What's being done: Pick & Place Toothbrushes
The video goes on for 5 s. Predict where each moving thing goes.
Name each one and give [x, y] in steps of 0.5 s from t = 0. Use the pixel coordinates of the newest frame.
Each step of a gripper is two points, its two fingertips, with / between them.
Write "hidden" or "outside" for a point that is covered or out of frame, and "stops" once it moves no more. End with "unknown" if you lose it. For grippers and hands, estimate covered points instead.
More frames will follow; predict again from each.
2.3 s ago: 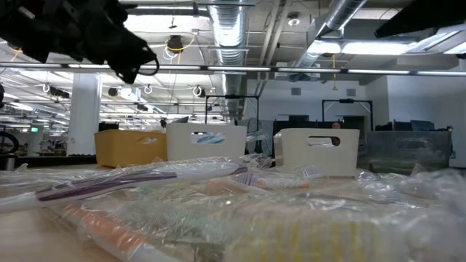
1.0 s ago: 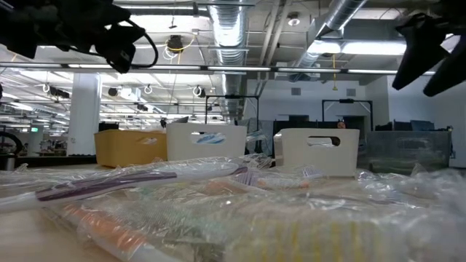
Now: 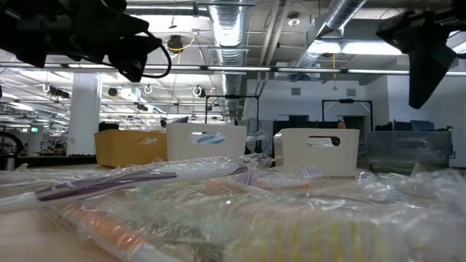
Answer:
robot's left gripper: [159, 40]/[147, 27] [161, 28]/[148, 16] [164, 26]/[152, 14] [164, 23]/[152, 11] [164, 22]/[152, 11] [164, 22]/[152, 10] [164, 20]/[152, 7] [156, 12]/outside [153, 9]/outside [153, 12]/outside [152, 19]/[136, 3]
robot's right gripper: outside/[412, 105] [438, 101]/[385, 110] [403, 98]/[363, 114] outside outside [444, 85]/outside [404, 87]/[452, 122] [417, 133]/outside [448, 156]/outside [421, 157]/outside [441, 184]/outside

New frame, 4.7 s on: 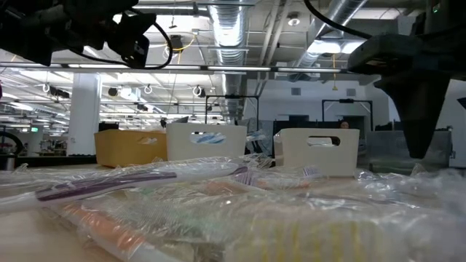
wrapped purple toothbrush: [450, 183] [450, 183] [450, 183] [451, 183] [433, 162] [385, 107] [349, 71] [328, 66] [299, 79] [307, 116] [315, 140]
robot's left gripper: [153, 15]/outside [152, 20]/[136, 3] [152, 21]/[136, 5] [152, 25]/[136, 9] [151, 30]/[135, 14] [151, 30]/[135, 15] [155, 32]/[140, 18] [154, 32]/[139, 18] [154, 33]/[139, 19] [165, 39]/[154, 28] [167, 41]/[157, 31]
robot's right gripper: [417, 156]/outside [440, 201]/outside [433, 203]/outside [446, 203]/[462, 203] [444, 195]/[446, 194] [405, 96]/[405, 95] [314, 66]/[315, 66] [308, 51]/[308, 51] [287, 69]/[287, 69] [279, 105]/[280, 105] [291, 127]/[293, 127]

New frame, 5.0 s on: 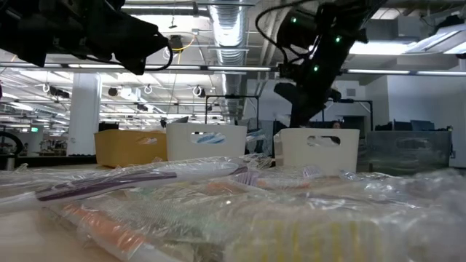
robot's left gripper: [167, 41]/[157, 31] [167, 42]/[157, 31] [166, 50]/[157, 35] [178, 50]/[171, 35] [184, 53]/[178, 38] [183, 44]/[175, 31] [182, 41]/[173, 28] stops
robot's right gripper: [291, 127]/[293, 127] [293, 129]/[299, 128] [279, 80]/[289, 88] [358, 9]/[352, 40] outside outside outside outside outside outside outside

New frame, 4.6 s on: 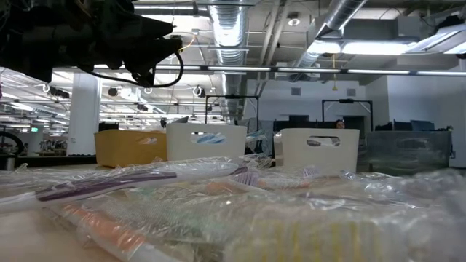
wrapped orange toothbrush: hidden hidden hidden hidden hidden [447, 16] [385, 21] [307, 28] [254, 34] [240, 38] [237, 39]
robot's left gripper: [181, 43]/[172, 30] [181, 44]/[172, 31] [182, 46]/[174, 33] [182, 46]/[174, 34] [182, 46]/[174, 34] outside outside outside outside outside outside

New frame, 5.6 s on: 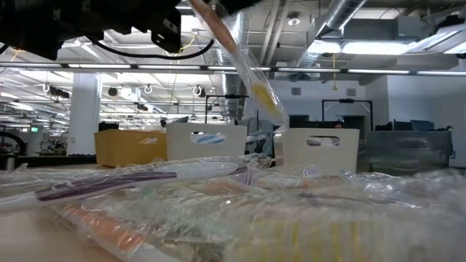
wrapped orange toothbrush: [231, 48] [228, 51] [214, 33] [179, 38] [159, 69] [141, 87] [136, 82] [128, 97] [127, 111] [131, 120] [134, 128]
robot's left gripper: outside outside outside [176, 2]/[177, 2] [167, 52]/[167, 52] [152, 73]/[152, 74] [147, 68]/[147, 69] [141, 83]/[141, 83] [140, 110]/[139, 111] [142, 116]/[139, 118] [142, 115]/[140, 118]
robot's right gripper: outside/[217, 14] [366, 31]/[360, 38] [424, 29]/[407, 43] [405, 66]/[394, 72] [366, 51]/[358, 54] [366, 68]/[365, 68] [362, 51]/[357, 60] [365, 48]/[356, 58] [362, 63]/[354, 73] stops

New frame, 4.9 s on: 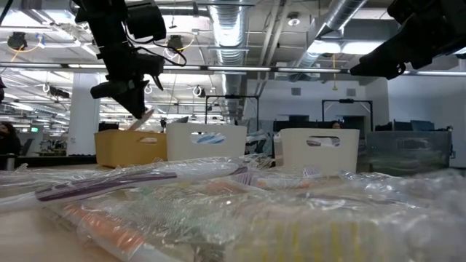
robot's left gripper: [142, 115]/[139, 118] [144, 106]/[142, 108] [151, 65]/[151, 63] [162, 55]/[160, 51] [162, 49]/[158, 44] [166, 54]/[156, 40] [172, 68]/[163, 54] [176, 46]/[162, 28] [176, 45]/[164, 25] [179, 23]/outside outside
robot's right gripper: [359, 62]/[350, 71] [360, 61]/[351, 71] [361, 55]/[349, 69] [355, 60]/[341, 72] [352, 63]/[338, 74] [352, 62]/[338, 74] [351, 61]/[337, 73] [351, 61]/[337, 73] [351, 61]/[337, 73] [349, 55]/[336, 69] [348, 51]/[335, 66]

